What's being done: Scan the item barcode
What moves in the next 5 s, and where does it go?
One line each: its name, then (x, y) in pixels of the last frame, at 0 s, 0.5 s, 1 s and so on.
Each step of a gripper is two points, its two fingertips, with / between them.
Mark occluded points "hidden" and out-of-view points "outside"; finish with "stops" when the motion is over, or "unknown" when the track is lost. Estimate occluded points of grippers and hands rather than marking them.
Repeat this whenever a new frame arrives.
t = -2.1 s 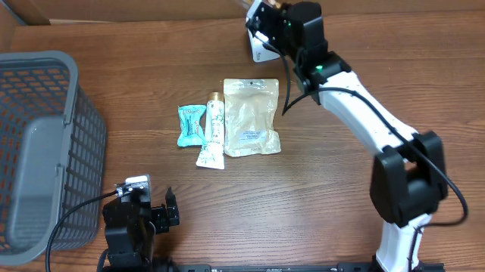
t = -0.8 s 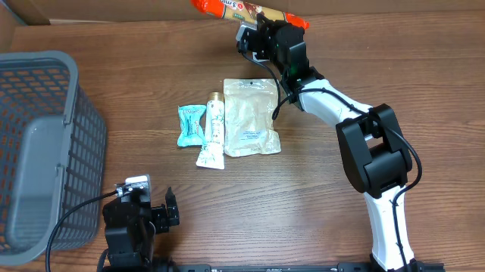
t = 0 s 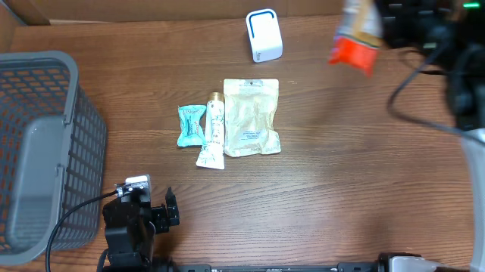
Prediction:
long pasta pack with orange ends: (362, 19) (397, 66) (402, 122) (406, 127) stops
cream pouch with brown label: (252, 118) (252, 118) (252, 118) (252, 118) (252, 118) (252, 118) (249, 118) (254, 113) (274, 104) (288, 106) (296, 124)
robot's right gripper: outside (398, 72)/(398, 73) (406, 100)/(413, 122) (373, 71)/(398, 89) (298, 98)/(323, 100) (272, 115)/(290, 115) (255, 112)/(271, 114) (254, 122)/(254, 122) (274, 110)/(274, 110) (302, 107)/(302, 107) (255, 146)/(275, 135)

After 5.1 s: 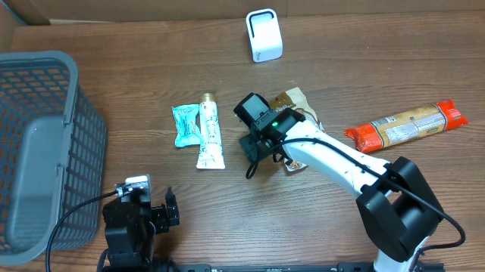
cream pouch with brown label: (297, 128) (296, 128) (295, 127) (294, 127) (292, 126) (291, 125) (289, 124) (285, 121) (283, 118) (283, 117) (277, 108)
robot's right gripper: (250, 151)/(271, 140) (302, 103)/(331, 101) (261, 145)/(287, 138) (274, 160)/(305, 154) (306, 115)/(339, 113) (301, 118)/(328, 135) (295, 127)/(321, 148) (284, 127)/(309, 143) (313, 108)/(340, 120) (292, 121)/(315, 139) (268, 112)/(284, 126)

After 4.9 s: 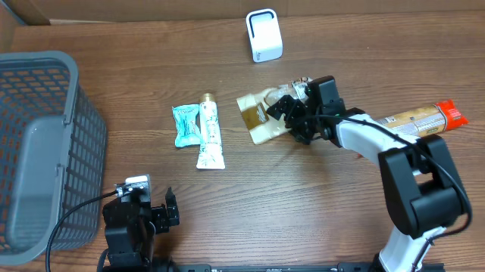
cream pouch with brown label: (279, 108) (271, 107) (269, 115) (271, 120) (272, 124) (265, 123) (259, 122) (264, 133) (271, 126) (264, 99) (273, 102)
robot's right gripper: (269, 113)/(289, 130) (277, 124)/(277, 124) (291, 145)/(291, 145) (290, 133)/(308, 133) (281, 125)/(297, 134) (269, 114)/(280, 121) (271, 128)/(271, 128) (274, 133)/(274, 133) (276, 122)/(276, 122) (280, 99)/(280, 99) (279, 106)/(279, 106)

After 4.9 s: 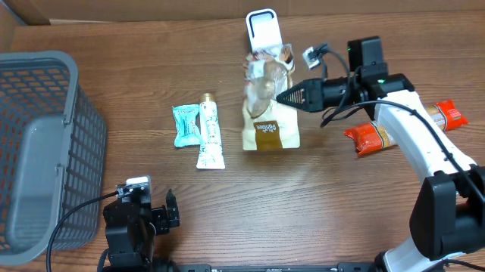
cream pouch with brown label: (271, 99) (284, 110) (291, 88) (279, 28) (281, 21) (282, 19) (282, 22) (282, 25) (298, 32) (378, 55) (421, 90)
robot's right gripper: (278, 101)/(278, 101) (290, 105)/(290, 105) (290, 78)/(290, 78) (283, 21)/(283, 21) (271, 14)/(271, 14) (283, 22)/(283, 22) (283, 26)/(283, 26) (278, 27)/(278, 27) (297, 20)/(297, 20) (409, 37)/(409, 37) (432, 86)/(432, 86)

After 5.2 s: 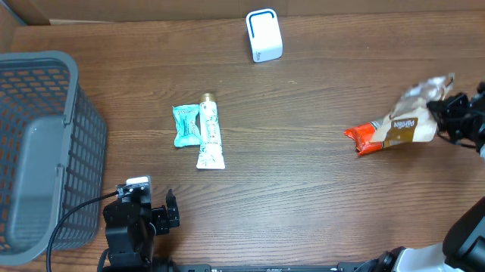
cream pouch with brown label: (415, 111) (409, 121) stops
white tube with gold cap: (210, 132) (210, 132) (210, 132) (210, 132) (210, 132) (208, 133) (202, 137) (225, 130) (264, 118) (289, 110) (284, 113)
small teal packet: (187, 125) (187, 125) (187, 125) (187, 125) (187, 125) (184, 127) (176, 130) stops
robot's right gripper: (429, 106)/(429, 106) (430, 114)/(442, 141) (424, 62)/(448, 87) (275, 85)/(302, 87) (215, 106)/(240, 102) (203, 133)/(219, 128) (204, 133)/(211, 131) (213, 134)/(214, 134) (274, 113)/(281, 109) (275, 126)/(290, 115) (275, 137)/(292, 118)

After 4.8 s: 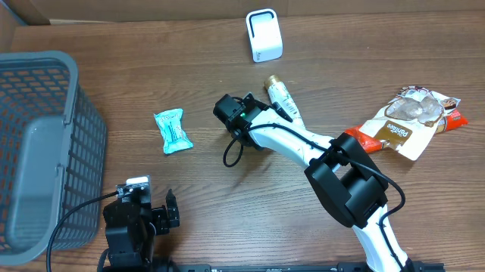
white tube with gold cap: (288, 110) (277, 118) (266, 125) (237, 135) (242, 142) (256, 146) (261, 146) (263, 146) (258, 147) (258, 127) (277, 92)
robot's right gripper: (269, 134)/(287, 116) (299, 133)/(306, 127) (301, 134)/(301, 134) (242, 150)/(242, 150) (259, 155)/(259, 155) (267, 166)/(275, 163) (261, 134)/(283, 120) (259, 147)/(273, 136) (258, 146)/(260, 145) (257, 129)/(257, 129) (283, 93)/(283, 93)

